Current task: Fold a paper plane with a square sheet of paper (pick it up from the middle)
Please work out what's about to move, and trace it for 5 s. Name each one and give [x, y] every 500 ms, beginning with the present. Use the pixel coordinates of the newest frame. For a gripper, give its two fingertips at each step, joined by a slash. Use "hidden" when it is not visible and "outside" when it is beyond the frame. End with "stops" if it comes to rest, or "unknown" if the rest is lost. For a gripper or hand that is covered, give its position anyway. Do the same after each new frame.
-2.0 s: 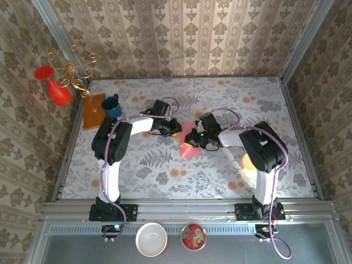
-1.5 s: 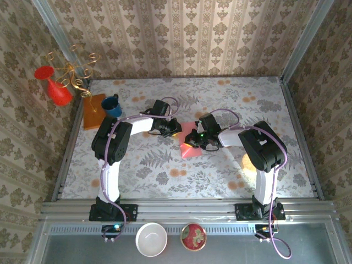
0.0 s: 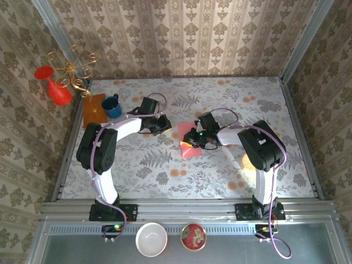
robot's left gripper: [170, 128]/[171, 128] [181, 137]/[181, 137] [182, 141]/[182, 141] [181, 143]/[181, 143] [181, 143]/[181, 143] [181, 142]/[182, 142] [188, 144]/[189, 144] [189, 151]/[191, 151] [187, 153]/[188, 153] stops
robot's right gripper: [184, 141]/[186, 142] [186, 142]/[186, 142] [186, 142]/[186, 142] [186, 141]/[186, 142] [190, 139]/[190, 140] [194, 141]/[194, 141] stops

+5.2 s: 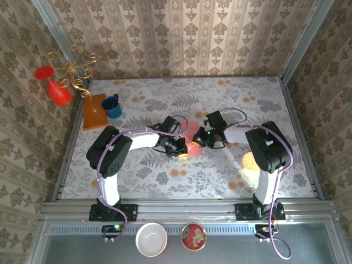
robot's right gripper: [194, 141]/[195, 141] [190, 142]/[191, 142] [189, 146]/[190, 146] [190, 146]/[190, 146] [190, 145]/[190, 145] [187, 147]/[188, 147] [193, 142]/[193, 142] [202, 132]/[202, 132] [189, 144]/[189, 144] [189, 145]/[189, 145] [201, 132]/[201, 133]

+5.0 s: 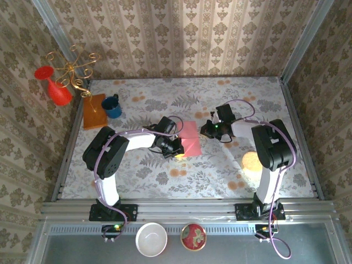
pink paper sheet: [189, 139] [189, 139] [189, 139] [189, 139] [189, 139] [189, 139] [189, 139] [189, 137] [188, 135] [185, 120] [182, 111]
robot's left gripper: [183, 154]/[183, 154] [183, 154]/[183, 154] [177, 159]/[177, 159] [182, 138]/[183, 138] [185, 137]/[186, 137] [182, 141]/[183, 140] [182, 140]/[183, 140] [181, 140]/[182, 140] [179, 138]/[181, 137] [171, 127]/[179, 121] [177, 123]/[182, 119]
robot's right gripper: [201, 132]/[201, 133] [193, 141]/[193, 141] [193, 141]/[193, 141] [192, 133]/[196, 136] [195, 138]/[200, 141] [195, 139]/[199, 142] [192, 140]/[195, 142] [189, 139]/[191, 141] [189, 140]/[189, 140] [188, 120]/[188, 120] [185, 113]/[185, 114]

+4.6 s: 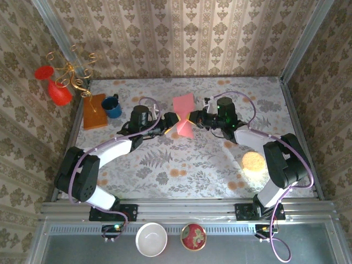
pink paper sheet: [184, 115] [182, 110] [184, 112] [175, 116] hidden [173, 132] [179, 134] [179, 134] [179, 135] [181, 136] [183, 137]
robot's left gripper: [173, 125]/[180, 119] [178, 122]/[181, 119] [178, 120]/[179, 119] [167, 119]/[168, 119] [162, 122]/[162, 123] [175, 136]/[178, 137] [174, 136]/[184, 135] [145, 140]/[160, 133] [144, 138]/[159, 131] [147, 139]/[161, 132] [164, 149]/[174, 144]
robot's right gripper: [187, 117]/[187, 117] [185, 113]/[186, 114] [190, 113]/[192, 116] [204, 114]/[211, 119] [212, 116]/[221, 121] [225, 116]/[233, 122] [214, 121]/[222, 126] [176, 141]/[183, 142] [174, 145]/[180, 145] [182, 148]/[188, 147] [184, 138]/[190, 140]

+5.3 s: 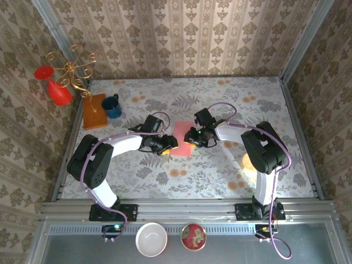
pink paper sheet: [183, 138] [182, 137] [182, 137] [182, 137] [179, 136] [176, 135] [175, 134] [175, 134] [172, 134] [171, 137] [172, 140]
robot's left gripper: [169, 150]/[177, 146] [169, 152]/[175, 149] [172, 143]/[178, 140] [174, 139]/[176, 137] [174, 138]/[174, 138] [169, 135]/[169, 135] [169, 137]/[169, 137] [169, 137]/[169, 137] [165, 137]/[168, 133] [159, 133]/[163, 128] [169, 132]/[174, 129]
robot's right gripper: [186, 141]/[191, 143] [186, 141]/[190, 143] [186, 141]/[190, 143] [186, 141]/[190, 143] [185, 134]/[195, 135] [176, 149]/[185, 141] [172, 152]/[178, 142] [172, 146]/[175, 140] [173, 145]/[174, 144] [174, 148]/[175, 148] [174, 151]/[175, 150]

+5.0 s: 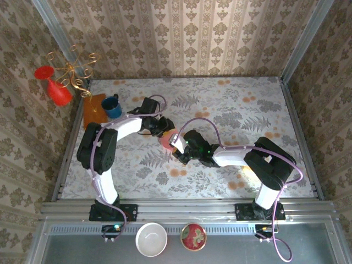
robot's left gripper: [169, 132]/[174, 129] [169, 139]/[173, 137] [169, 140]/[173, 138] [172, 140]/[173, 139] [168, 136]/[170, 135] stops
robot's right gripper: [174, 151]/[175, 150] [174, 150]/[175, 149] [176, 149]/[176, 149] [177, 144]/[177, 143] [178, 145]/[178, 145] [179, 145]/[179, 145] stops

